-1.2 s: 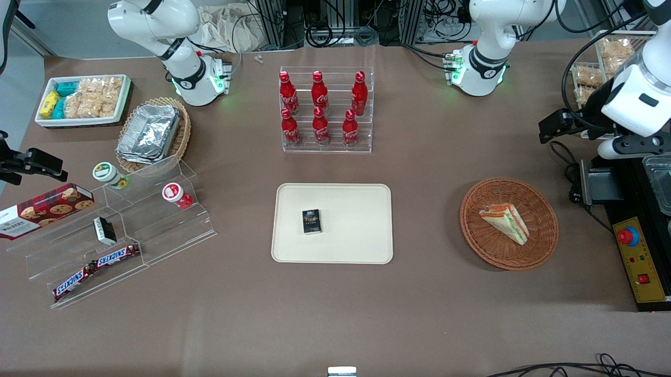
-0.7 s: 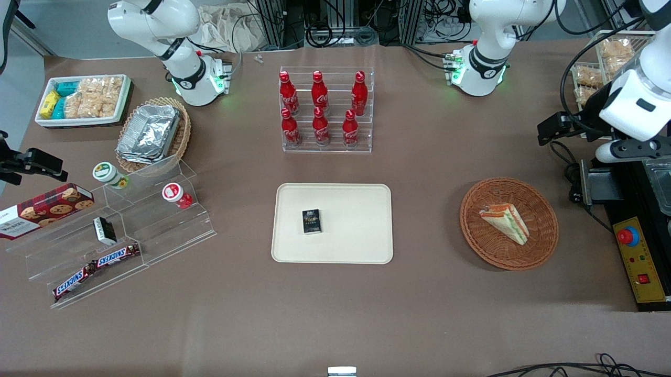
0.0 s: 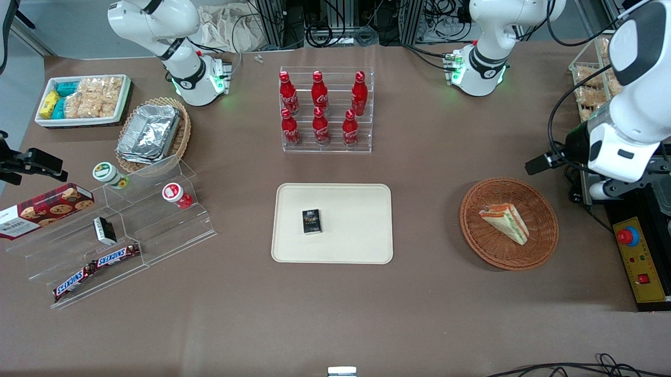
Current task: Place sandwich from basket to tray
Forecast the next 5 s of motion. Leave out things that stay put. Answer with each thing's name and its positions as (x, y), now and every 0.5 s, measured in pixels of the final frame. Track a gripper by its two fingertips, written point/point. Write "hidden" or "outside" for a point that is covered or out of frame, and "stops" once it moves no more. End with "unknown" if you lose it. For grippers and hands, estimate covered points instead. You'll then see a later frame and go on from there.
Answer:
wrapped triangular sandwich: (506, 222) (506, 222) (506, 222) (506, 222) (506, 222) (506, 222) (506, 222) (514, 217) (518, 200) (491, 188) (441, 193)
gripper: (532, 176)/(566, 162) (521, 194)/(548, 174) (515, 206)/(536, 185) (506, 220)/(524, 199) (504, 224)/(519, 203) (502, 227)/(517, 207) (502, 226)/(513, 211) (509, 223)/(513, 218) (523, 198)/(527, 194) (486, 181)/(492, 179) (436, 182)/(442, 182)

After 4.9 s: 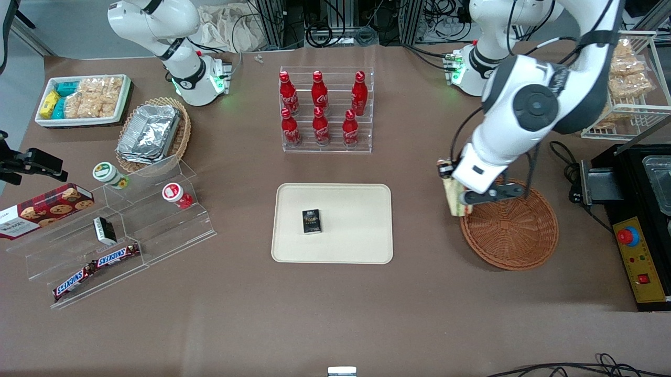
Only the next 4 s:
wrapped triangular sandwich: (455, 190) (406, 202) (389, 215) (378, 224) stops
gripper: (451, 182)/(457, 181) (402, 190)/(408, 190) (386, 206)/(391, 206) (373, 216)/(378, 216) (372, 218)/(379, 218) (363, 222)/(389, 222) (391, 229)/(423, 224) (439, 211)/(475, 205) (511, 167)/(553, 163)

